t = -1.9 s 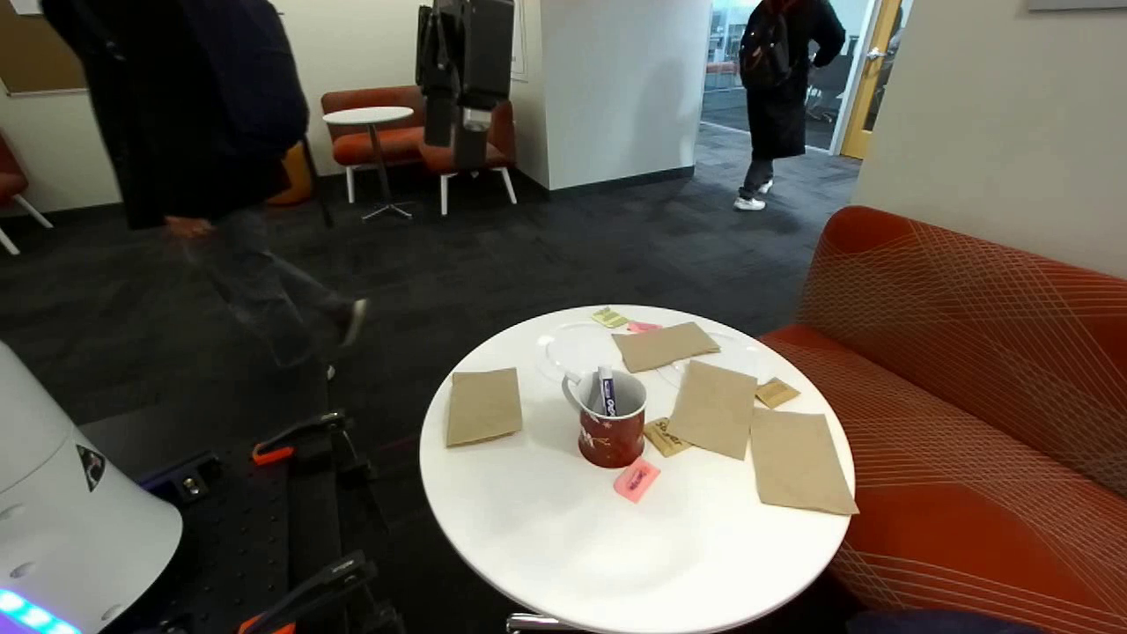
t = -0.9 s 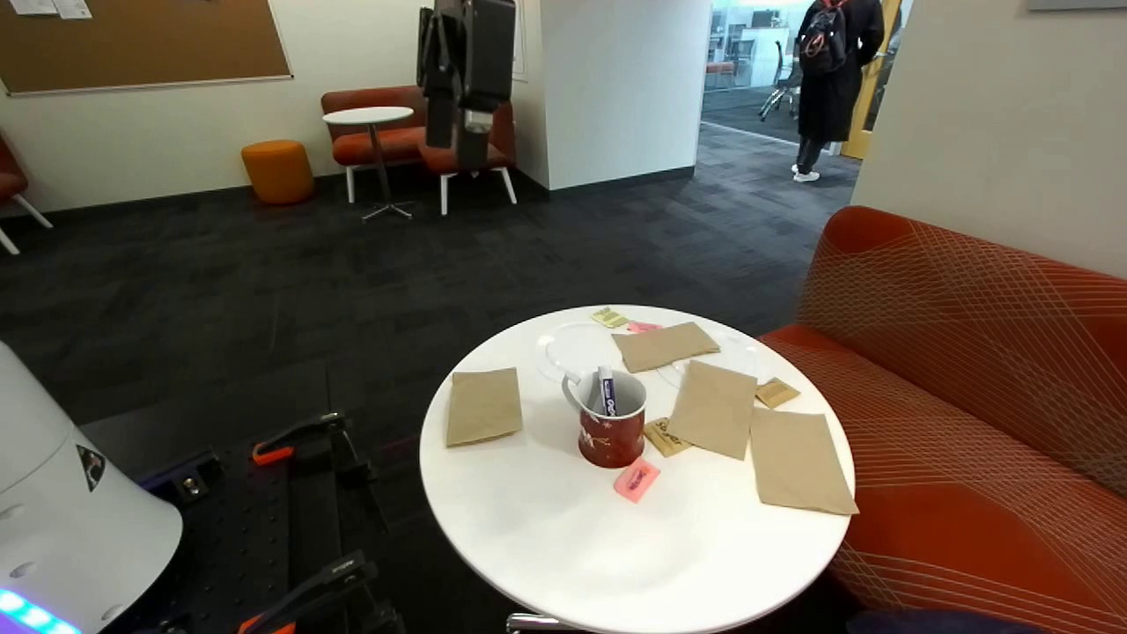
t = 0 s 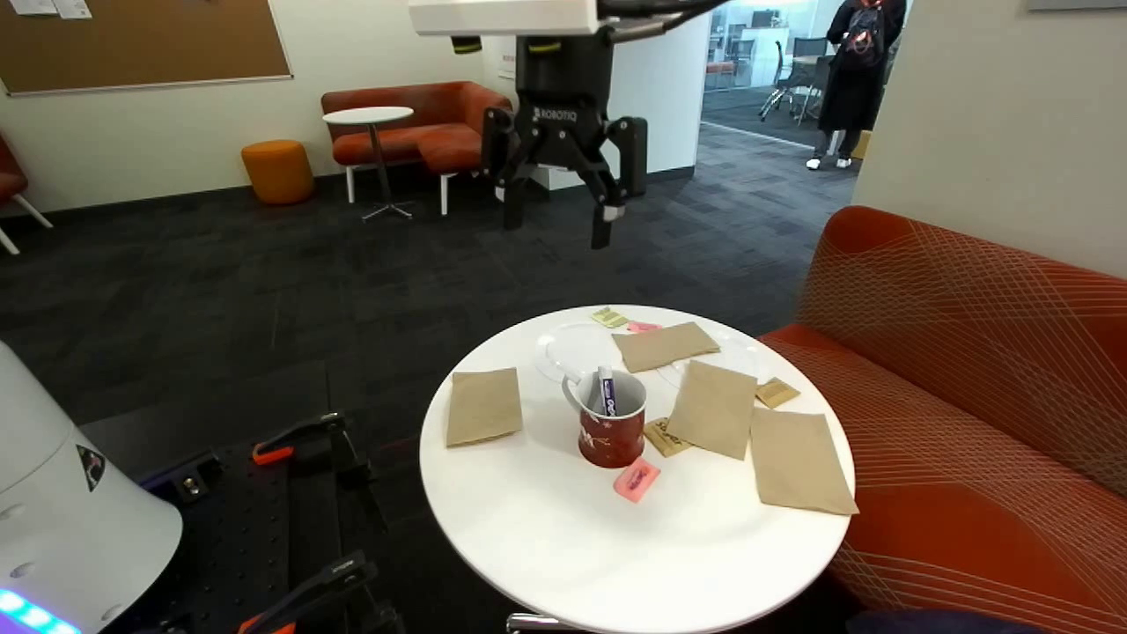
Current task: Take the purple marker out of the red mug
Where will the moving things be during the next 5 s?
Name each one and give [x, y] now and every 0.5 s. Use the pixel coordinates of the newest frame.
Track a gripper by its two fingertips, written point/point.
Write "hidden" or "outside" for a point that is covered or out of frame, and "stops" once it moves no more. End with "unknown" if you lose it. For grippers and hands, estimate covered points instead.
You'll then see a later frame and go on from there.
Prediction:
gripper: [600, 247]/[519, 230] [628, 264]/[542, 254] [627, 265]/[542, 255] [636, 272]/[550, 268] [622, 311]/[537, 310] [616, 335]/[547, 337] [601, 354]/[574, 354] [611, 367]/[581, 367] [621, 379]/[588, 378] [618, 390]/[587, 390] [615, 394]/[585, 394]

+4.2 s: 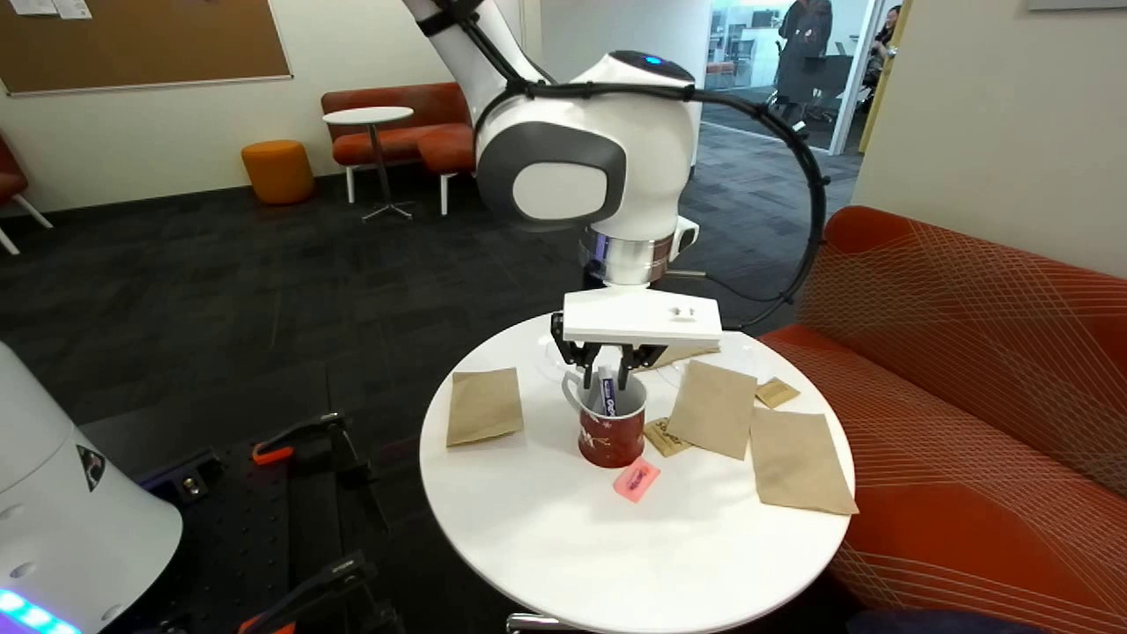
purple marker: [609, 405] [609, 405] [609, 405] [609, 405] [609, 405] [609, 405] [612, 394] [614, 365] [617, 299] [637, 277] [663, 330]
gripper: [621, 384]/[589, 384] [616, 392]/[585, 391] [615, 395]/[586, 395] [618, 403]/[589, 403] [620, 405]/[591, 405] [624, 396]/[593, 397] [615, 396]/[602, 397] [623, 358]/[610, 359] [617, 274]/[602, 275] [652, 260]/[635, 258] [687, 311]/[671, 307]

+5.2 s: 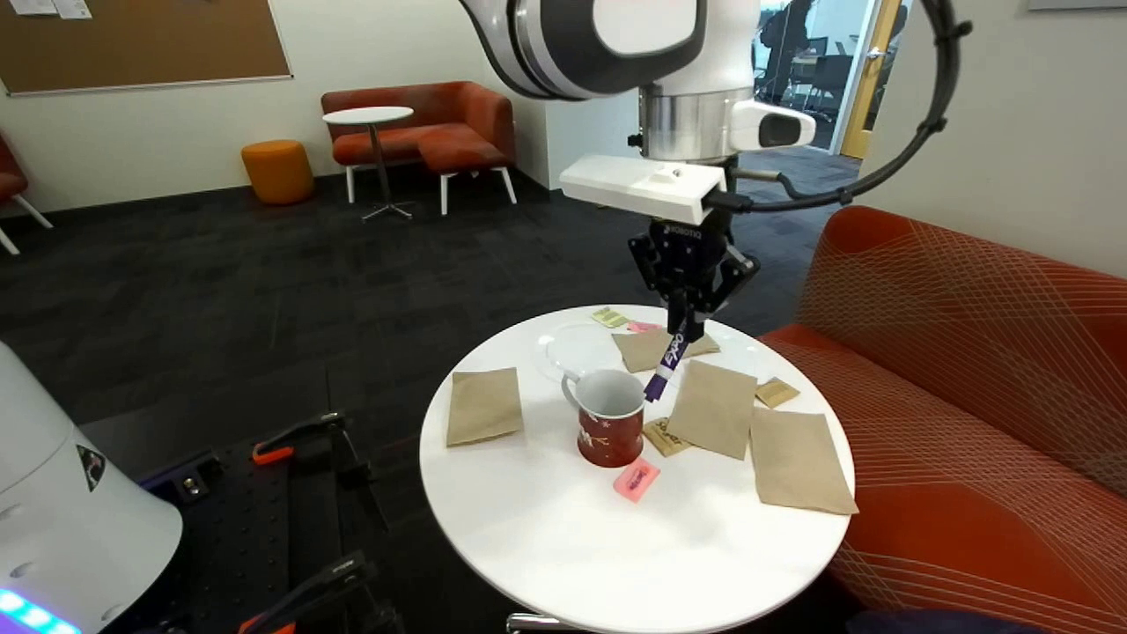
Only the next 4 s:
purple marker: [671, 356] [665, 417] [669, 466] [672, 498] [673, 518] stops
gripper: [695, 338]/[680, 332] [695, 394]/[681, 386] [697, 448]/[684, 439] [697, 488]/[685, 477] [694, 506]/[681, 494] [717, 515]/[673, 475] [759, 459]/[694, 413] [746, 358]/[674, 322] [683, 272]/[611, 248]

